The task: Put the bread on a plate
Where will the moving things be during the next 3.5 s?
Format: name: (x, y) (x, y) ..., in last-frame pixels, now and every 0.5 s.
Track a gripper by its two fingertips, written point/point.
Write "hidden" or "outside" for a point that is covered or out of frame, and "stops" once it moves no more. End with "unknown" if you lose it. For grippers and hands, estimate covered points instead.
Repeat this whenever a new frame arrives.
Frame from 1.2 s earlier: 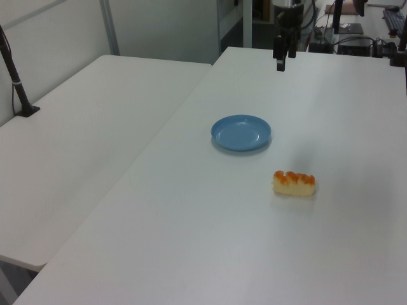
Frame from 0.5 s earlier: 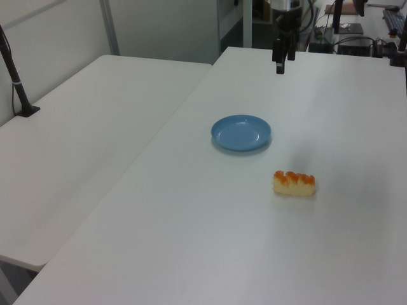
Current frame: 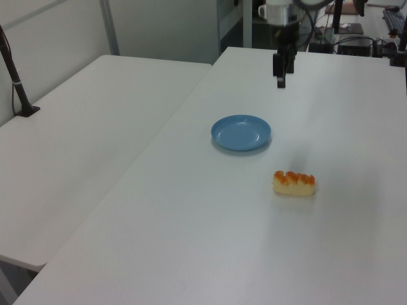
bread with golden top: (294, 184) (294, 184) (294, 184) (294, 184) (278, 163) (256, 113) (246, 124) (242, 129)
gripper: (290, 75)/(282, 88) (287, 119)/(285, 136) (292, 157)/(294, 177) (298, 175)/(300, 195) (283, 168)/(283, 174) (260, 118)/(258, 123) (253, 127)/(249, 134) (248, 117)/(239, 132)

